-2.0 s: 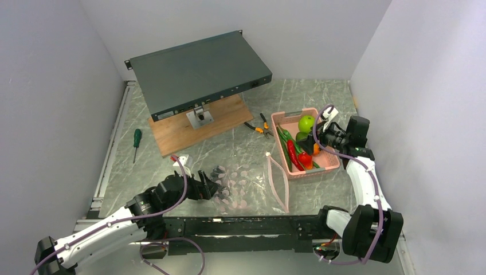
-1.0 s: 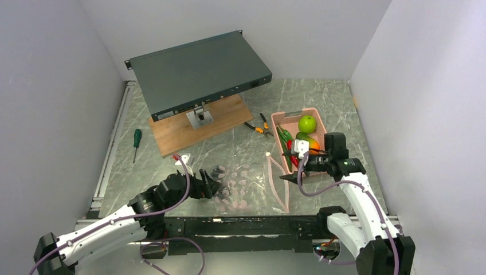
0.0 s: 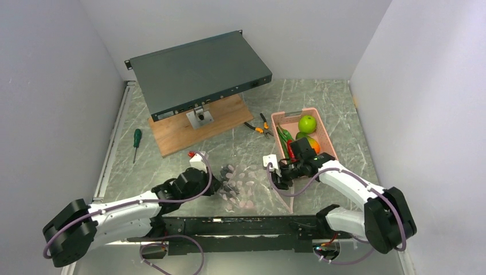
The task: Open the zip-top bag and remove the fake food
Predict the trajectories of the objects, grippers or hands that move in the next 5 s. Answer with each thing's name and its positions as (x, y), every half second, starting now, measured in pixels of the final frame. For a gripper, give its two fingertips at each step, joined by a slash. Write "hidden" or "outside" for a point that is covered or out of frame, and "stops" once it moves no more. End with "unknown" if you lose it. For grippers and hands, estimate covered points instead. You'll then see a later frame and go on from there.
bunch of dark fake grapes: (227, 180) (231, 179) (236, 178) (240, 177) (243, 178) (247, 179) (249, 179) hidden hidden (239, 177) (229, 178)
robot's left gripper: (221, 183)/(222, 183) (240, 177)/(240, 177) (221, 175)/(232, 176) (235, 178)/(249, 182) (241, 182)/(255, 187) (249, 186)/(257, 189) (251, 183)/(262, 186) (251, 184)/(264, 188) (254, 182)/(266, 186) (238, 180)/(252, 184) (209, 188)/(223, 187)
robot's right gripper: (269, 188)/(267, 180) (267, 193)/(265, 179) (264, 188)/(263, 174) (262, 187)/(262, 174) (260, 185)/(261, 173) (258, 184)/(260, 174) (257, 180)/(260, 171) (257, 179)/(259, 170) (256, 177)/(259, 169) (256, 174)/(260, 168) (253, 172)/(257, 168)

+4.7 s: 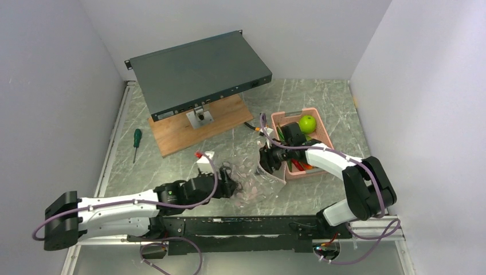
clear zip-top bag with pink dots: (251, 182) (250, 180) (252, 179) (252, 178) (255, 176) (257, 175) (257, 173) (256, 172) (256, 170) (255, 166) (256, 165)
bunch of dark fake grapes: (232, 178) (229, 178) (231, 177) (235, 175) (240, 175) (243, 175) (240, 175) (240, 174) (240, 173) (239, 169) (240, 169)
robot's left gripper: (224, 182)/(237, 183) (211, 183)/(225, 181) (220, 184)/(227, 182) (230, 184)/(232, 183) (237, 184)/(239, 184) (237, 185)/(241, 185) (220, 180)/(233, 177) (225, 176)/(230, 175) (227, 174)/(227, 174) (218, 173)/(218, 173) (218, 173)/(218, 173)
robot's right gripper: (255, 173)/(259, 168) (257, 168)/(258, 168) (256, 173)/(257, 172) (249, 178)/(253, 177) (247, 180)/(251, 178) (248, 179)/(248, 179) (248, 171)/(248, 171) (249, 172)/(249, 172) (250, 171)/(250, 171) (254, 163)/(254, 162) (255, 163)/(255, 163)

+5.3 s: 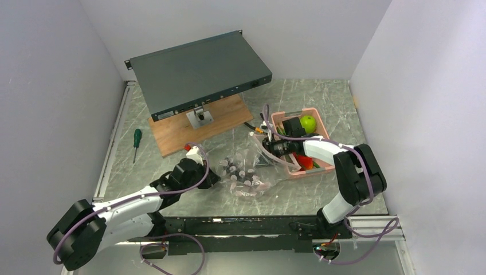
clear zip-top bag with pink dots: (255, 169) (254, 172) (254, 176) (254, 177) (254, 177) (254, 174) (254, 171) (252, 169) (248, 168) stops
bunch of dark fake grapes: (241, 174) (239, 177) (238, 180) (238, 181) (238, 181) (238, 178) (240, 176) (251, 170) (271, 158) (292, 145) (307, 140)
robot's left gripper: (219, 177)/(219, 177) (222, 180)/(222, 180) (225, 182)/(225, 182) (227, 179)/(227, 179) (227, 179)/(227, 179) (225, 180)/(225, 180) (218, 181)/(218, 181) (214, 181)/(214, 181) (209, 181)/(209, 181) stops
robot's right gripper: (255, 166)/(255, 165) (252, 171)/(255, 167) (248, 178)/(250, 174) (247, 183)/(248, 180) (248, 186)/(251, 181) (247, 186)/(247, 185) (251, 169)/(251, 169) (258, 160)/(259, 160) (272, 144)/(272, 144) (299, 127)/(300, 127) (310, 122)/(310, 122)

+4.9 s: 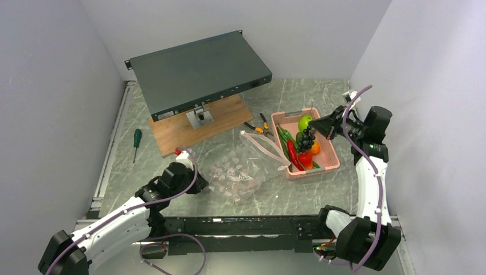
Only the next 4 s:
clear zip-top bag with pink dots: (245, 167) (245, 167) (245, 167) (245, 166) (239, 166) (231, 157) stops
bunch of dark fake grapes: (307, 140) (306, 138) (301, 149) (299, 156) stops
robot's left gripper: (207, 182)/(207, 182) (207, 182)/(207, 182) (207, 181)/(207, 181) (208, 180)/(208, 180) (203, 180)/(203, 180) (183, 169)/(195, 166) (174, 166)/(193, 168) (166, 158)/(187, 167) (171, 159)/(191, 171)
robot's right gripper: (310, 122)/(310, 121) (307, 116)/(307, 116) (307, 119)/(316, 117) (286, 145)/(292, 134) (274, 162)/(281, 148) (282, 154)/(292, 140) (303, 136)/(321, 126) (313, 134)/(336, 129) (318, 133)/(339, 135)

